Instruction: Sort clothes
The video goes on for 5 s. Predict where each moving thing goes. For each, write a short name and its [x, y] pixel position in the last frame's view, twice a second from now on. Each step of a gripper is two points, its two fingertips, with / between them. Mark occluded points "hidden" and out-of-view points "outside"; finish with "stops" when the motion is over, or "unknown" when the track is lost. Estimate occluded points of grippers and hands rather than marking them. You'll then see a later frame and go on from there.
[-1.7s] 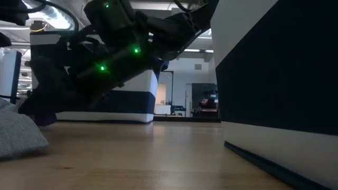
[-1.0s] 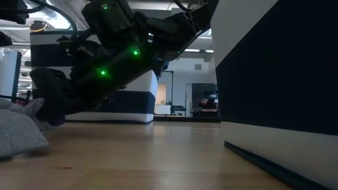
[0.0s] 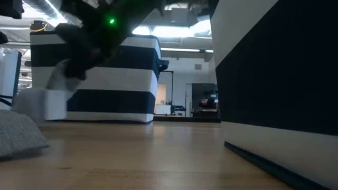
white sock: [43, 96] [91, 50] hidden hidden hidden hidden hidden hidden hidden hidden hidden
robot's left gripper: outside outside [4, 72]/outside [1, 74]/outside [3, 71]/outside [16, 63]/outside [19, 55]/outside [38, 54]/[15, 41] outside outside outside
robot's right gripper: [67, 72]/[67, 72] [101, 33]/[101, 33] outside outside outside outside outside outside outside outside outside

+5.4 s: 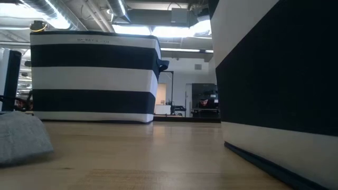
grey shirt: [23, 138] [32, 125] [44, 101] [51, 88] [53, 87] [54, 86] [56, 85] [53, 84] [47, 87] [45, 93] [47, 94]
striped fabric basket: [279, 90] [279, 90] [279, 90] [279, 90] [277, 90] [275, 90] [272, 90] [268, 91] stops
robot's left gripper: outside outside outside [24, 0]/outside outside outside outside outside outside outside outside
robot's right gripper: outside outside outside outside outside outside/[61, 23] outside/[58, 15] outside outside/[53, 22] outside/[25, 43] [1, 30]/[4, 31]

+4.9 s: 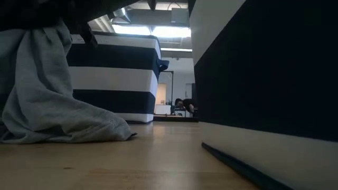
grey shirt: [46, 94] [54, 80] [79, 44] [100, 21] hidden hidden hidden hidden hidden hidden hidden
robot's right gripper: outside/[7, 33] [20, 21]/[23, 23] outside outside outside outside outside outside outside outside outside

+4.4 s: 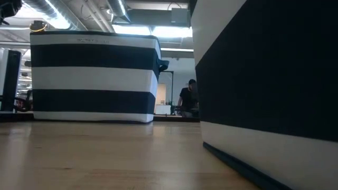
robot's left gripper: outside outside outside [64, 7]/outside outside [83, 5]/[82, 5] [81, 19]/[80, 18] [81, 18]/[80, 18] [81, 18]/[80, 18] [81, 18]/[80, 18] [75, 22]/[75, 22]
robot's right gripper: outside/[336, 22] outside outside outside outside outside [213, 18]/[213, 21] [227, 30]/[226, 32] [245, 40]/[244, 42] [258, 36]/[257, 37] [262, 48]/[261, 50]

